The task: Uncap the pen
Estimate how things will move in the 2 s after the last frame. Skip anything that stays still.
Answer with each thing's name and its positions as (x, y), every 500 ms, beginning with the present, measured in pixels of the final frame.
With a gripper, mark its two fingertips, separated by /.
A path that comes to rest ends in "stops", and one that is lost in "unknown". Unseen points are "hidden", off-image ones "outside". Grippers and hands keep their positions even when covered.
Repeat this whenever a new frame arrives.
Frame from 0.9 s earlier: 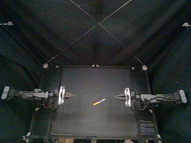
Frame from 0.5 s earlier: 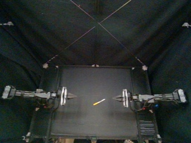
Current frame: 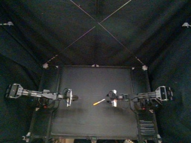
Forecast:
pen with yellow cap: (99, 102) (99, 102) (99, 101) (96, 100) (95, 99)
robot's left gripper: (79, 98)/(79, 99) (79, 98)/(79, 99) (80, 97)/(79, 100) (85, 95)/(85, 102) (90, 96)/(90, 102)
robot's right gripper: (105, 102)/(105, 96) (102, 103)/(102, 97) (102, 101)/(102, 99) (99, 100)/(99, 97) (99, 100)/(98, 97)

